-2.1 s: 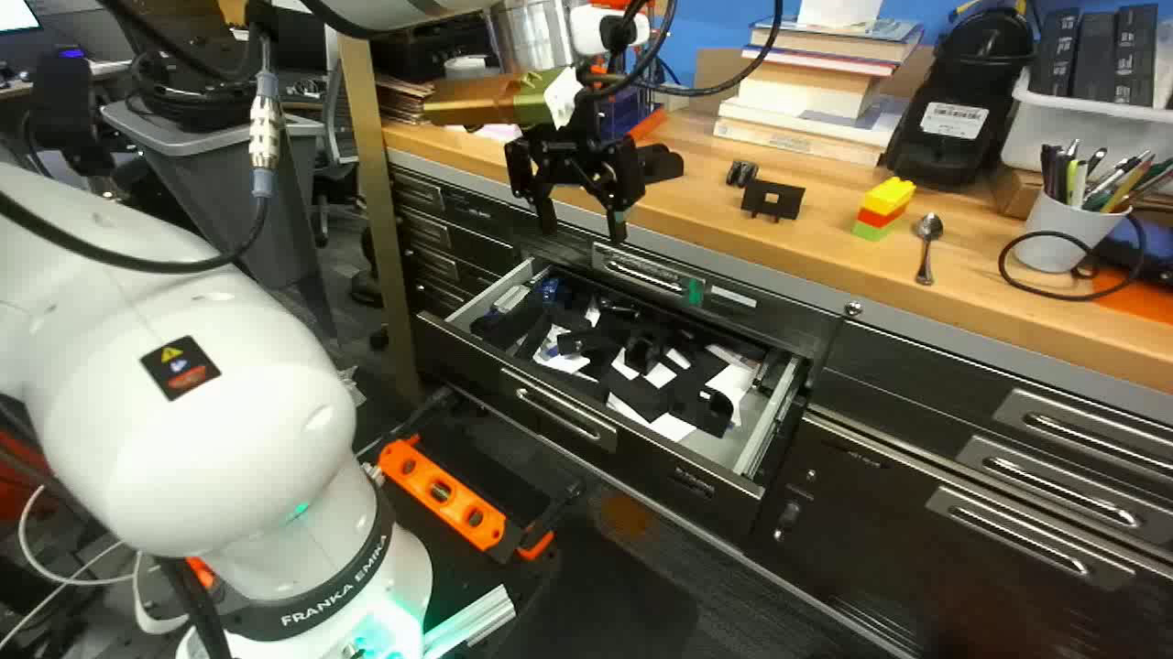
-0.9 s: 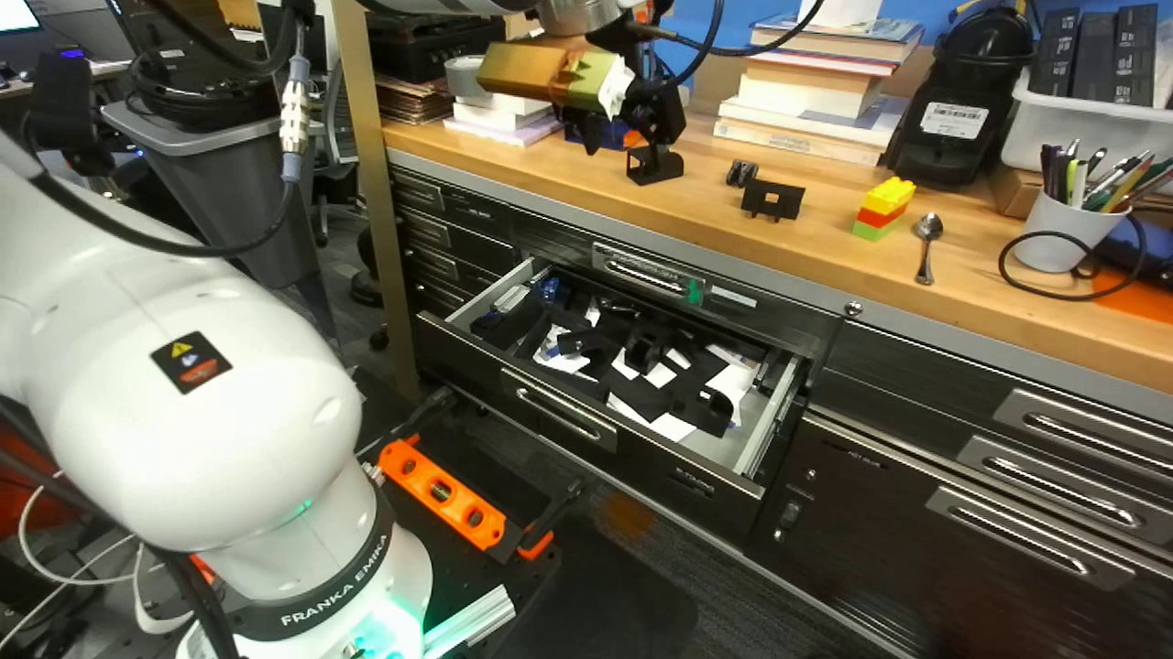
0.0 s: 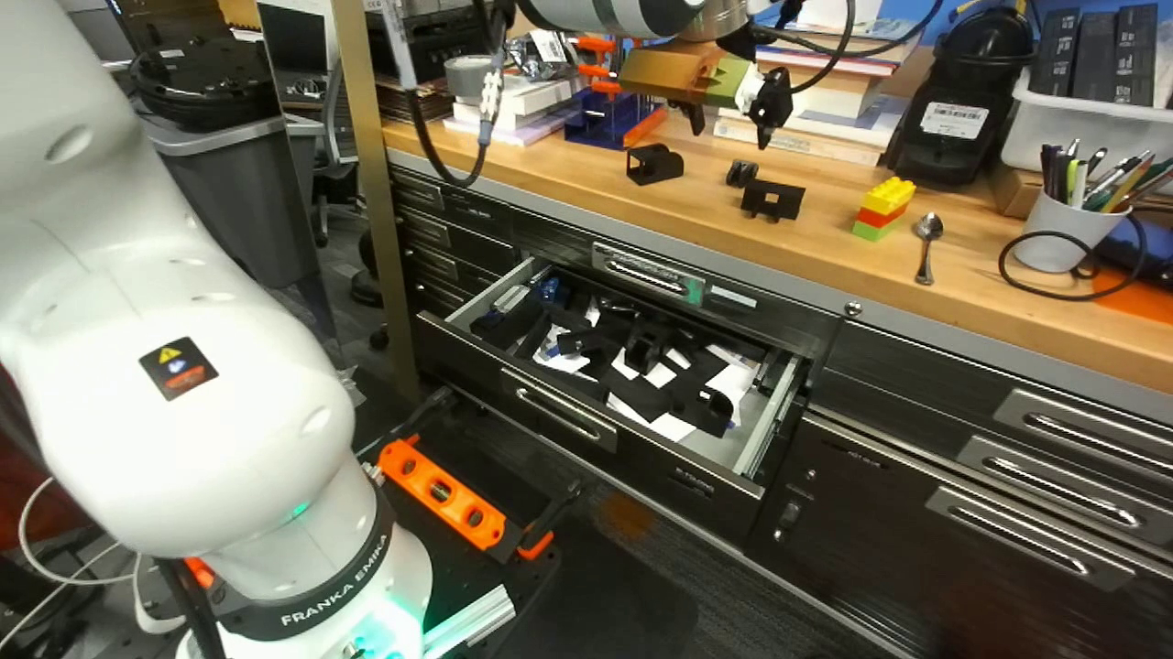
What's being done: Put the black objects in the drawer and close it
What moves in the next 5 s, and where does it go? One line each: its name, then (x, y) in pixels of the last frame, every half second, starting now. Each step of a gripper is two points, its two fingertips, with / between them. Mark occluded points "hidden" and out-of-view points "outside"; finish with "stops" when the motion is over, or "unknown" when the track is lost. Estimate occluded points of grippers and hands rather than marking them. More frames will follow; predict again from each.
gripper: (763, 143)/(702, 132) (819, 172)/(757, 158) (810, 200)/(751, 185) (810, 197)/(750, 183) (795, 207)/(741, 186) (782, 196)/(732, 172) (790, 196)/(737, 174) (794, 204)/(738, 186) (789, 211)/(734, 194) (789, 216)/(734, 199) (782, 218)/(746, 207)

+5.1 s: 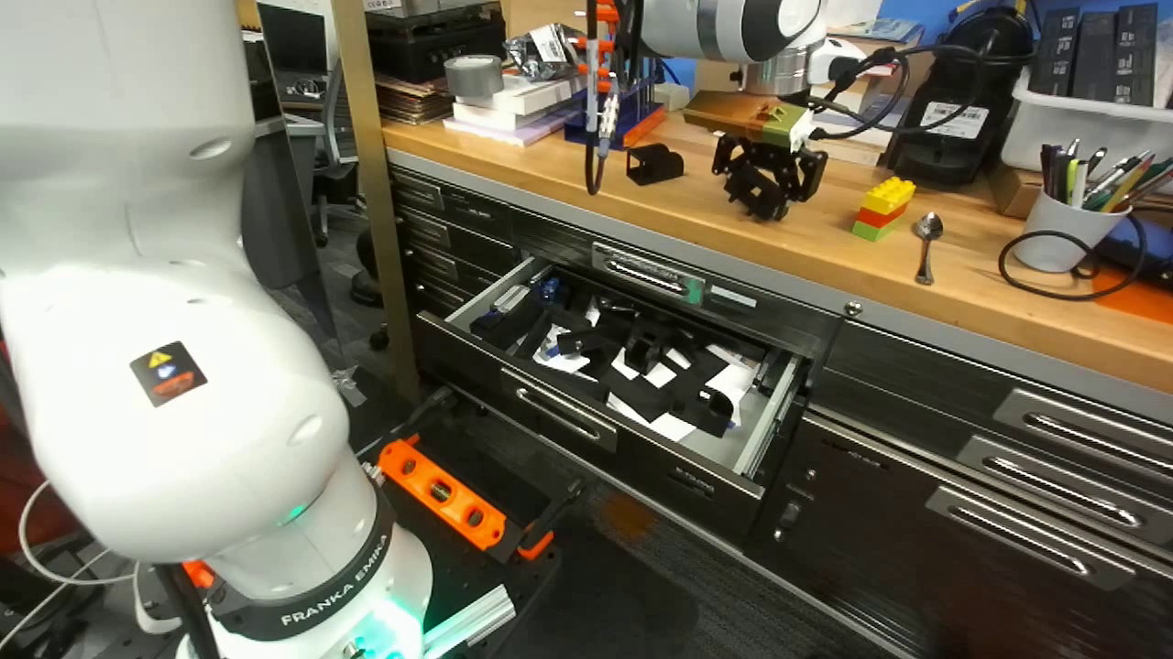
black flat plastic mount: (755, 190) (744, 223) (730, 260) (698, 301) (663, 342) (636, 375) stops
gripper: (783, 219)/(747, 208) (806, 239)/(769, 227) (766, 291)/(730, 277) (692, 345)/(662, 328) (654, 378)/(628, 360) (644, 399)/(618, 378) (657, 395)/(620, 362) (677, 357)/(642, 321) (681, 279)/(641, 245) (641, 193)/(597, 166) (612, 141)/(568, 114)

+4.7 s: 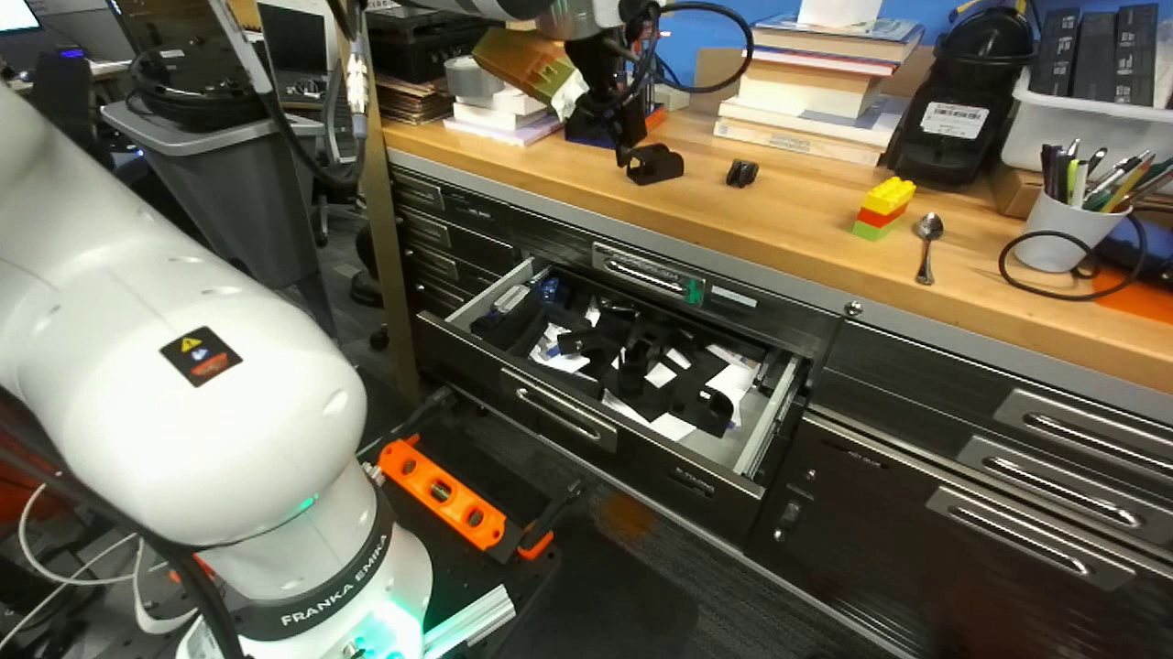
black rounded plastic bracket: (654, 165) (654, 165) (654, 165) (654, 165) (654, 166) (655, 167) (656, 168) (655, 168) (665, 174) (680, 196) (670, 238)
gripper: (624, 161)/(579, 136) (612, 128)/(570, 101) (649, 140)/(612, 113) (684, 164)/(651, 141) (684, 186)/(652, 169) (673, 187)/(641, 175) (660, 192)/(625, 176) (657, 190)/(630, 178) (659, 189)/(636, 178) (692, 215)/(670, 201) (666, 266)/(642, 248)

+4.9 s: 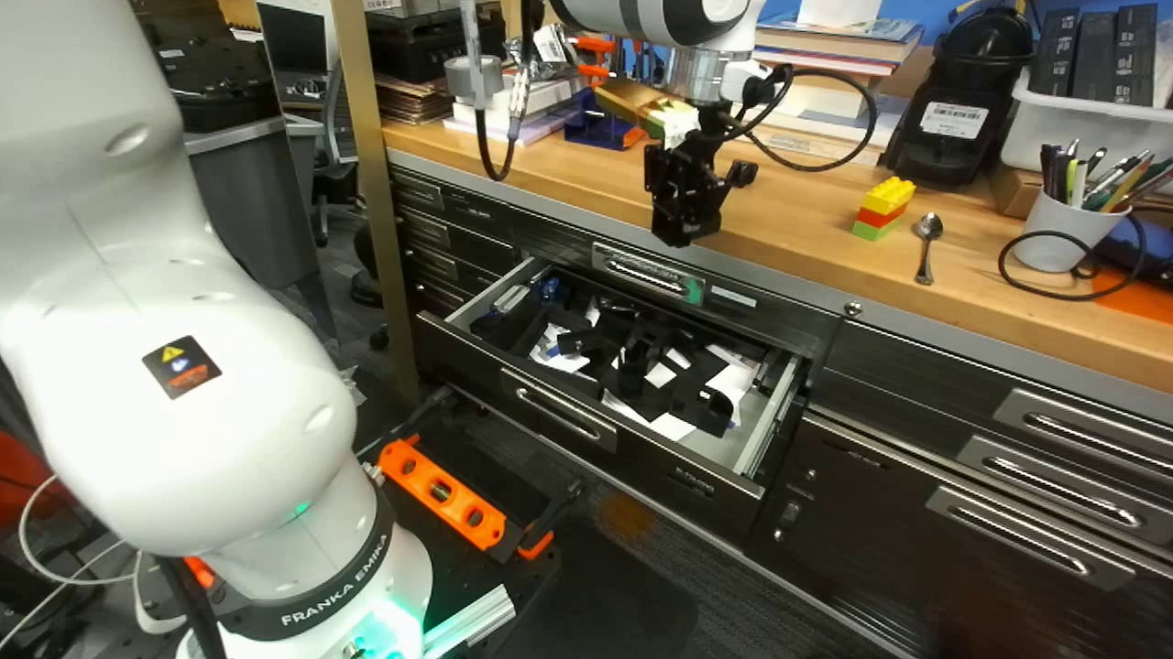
black rounded plastic bracket: (686, 223) (627, 278) (581, 320) (575, 327) (599, 343) (638, 358) (660, 363) (670, 367) (682, 372) (689, 373) (693, 372)
gripper: (683, 246)/(660, 229) (611, 331)/(588, 311) (572, 334)/(550, 313) (567, 345)/(546, 321) (586, 355)/(566, 332) (617, 367)/(599, 343) (646, 377)/(629, 352) (662, 374)/(645, 349) (680, 372)/(663, 347) (694, 379)/(677, 354) (692, 388)/(674, 361)

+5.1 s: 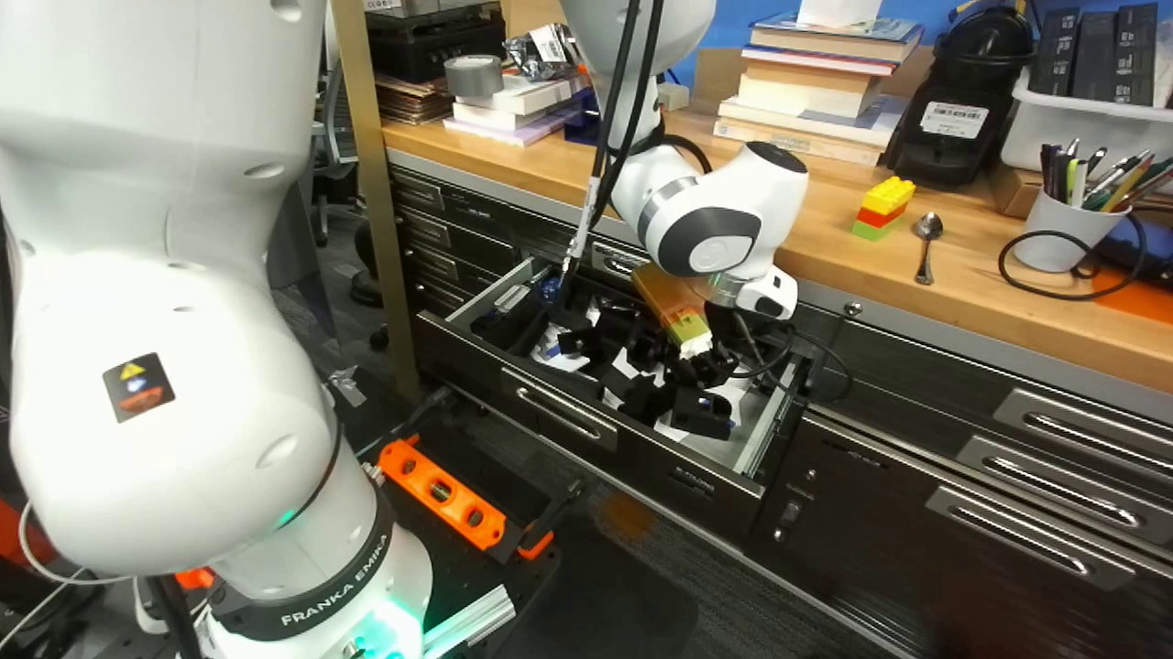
gripper: (694, 391)/(671, 359) (699, 391)/(669, 350) (687, 368)/(654, 326) (683, 299)/(641, 260) (695, 178)/(646, 145) (696, 130)/(647, 99) (757, 131)/(702, 116) (758, 123)/(704, 115) (753, 145)/(702, 138) (763, 159)/(713, 152) (768, 165)/(719, 157)

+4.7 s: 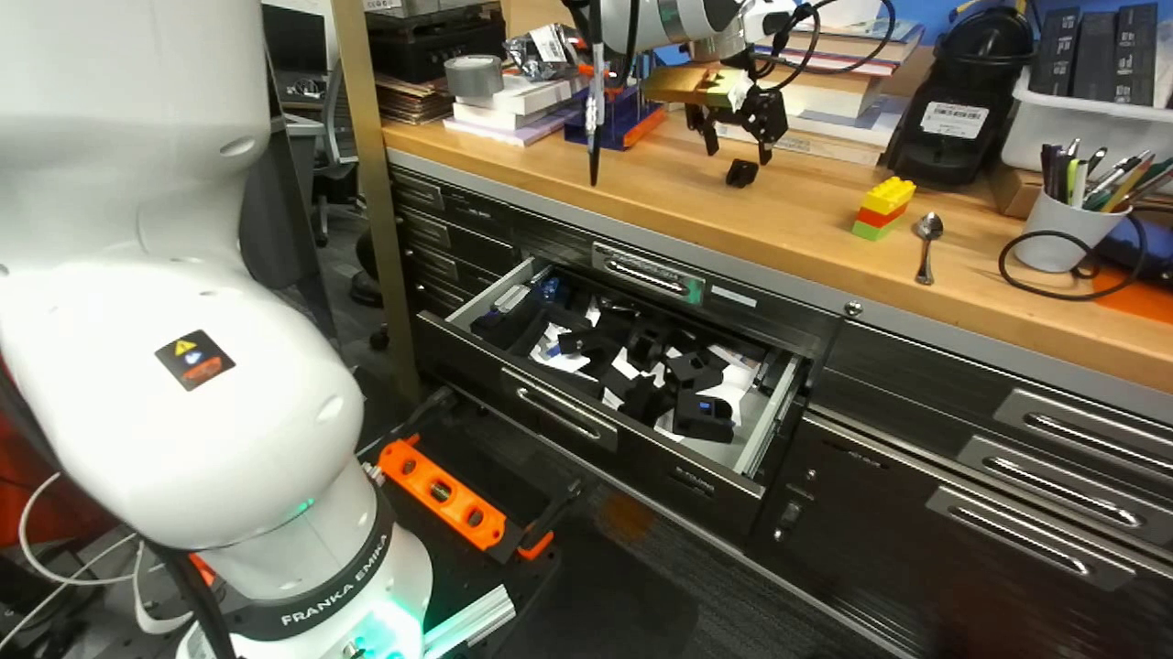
small black plastic clip: (740, 174) (740, 174) (740, 174) (740, 174) (740, 174) (746, 174) (751, 181) (752, 193) (728, 240) (713, 289) (721, 318)
gripper: (765, 160)/(716, 153) (769, 167)/(720, 159) (773, 177)/(724, 169) (777, 179)/(726, 172) (776, 183)/(726, 175) (767, 181)/(734, 176) (768, 181)/(740, 177) (771, 200)/(742, 193) (745, 248)/(720, 232) (728, 303)/(709, 282) (735, 328)/(720, 304)

